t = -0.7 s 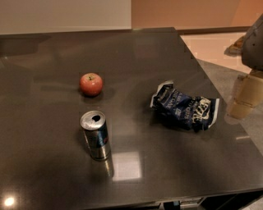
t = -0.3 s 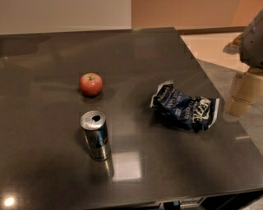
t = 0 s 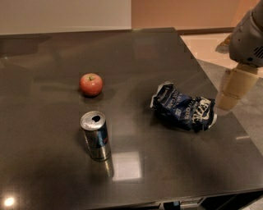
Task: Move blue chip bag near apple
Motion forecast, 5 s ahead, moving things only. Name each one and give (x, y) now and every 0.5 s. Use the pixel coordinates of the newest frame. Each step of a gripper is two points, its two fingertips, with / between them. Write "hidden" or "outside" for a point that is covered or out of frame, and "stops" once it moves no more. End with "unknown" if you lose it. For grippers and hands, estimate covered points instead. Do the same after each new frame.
blue chip bag: (185, 108) (185, 108) (185, 108) (185, 108) (185, 108) (184, 106) (182, 101) (174, 96) (163, 91) (152, 86) (144, 83)
robot gripper: (220, 113)/(217, 49) (205, 114)/(205, 57) (194, 119)/(197, 66) (188, 125)/(191, 75) (186, 130)/(188, 81) (184, 122)/(186, 89) (182, 113)/(184, 98) (176, 102)/(178, 95) (166, 94)/(168, 89) (155, 89)/(157, 84) (147, 86)/(149, 81)

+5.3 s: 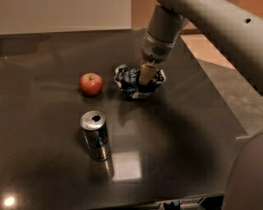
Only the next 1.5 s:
blue chip bag: (139, 82) (133, 81) (129, 80) (127, 80)
robot gripper: (142, 84)/(144, 80) (136, 83)/(138, 79) (132, 82)/(134, 78) (130, 82)/(132, 78)

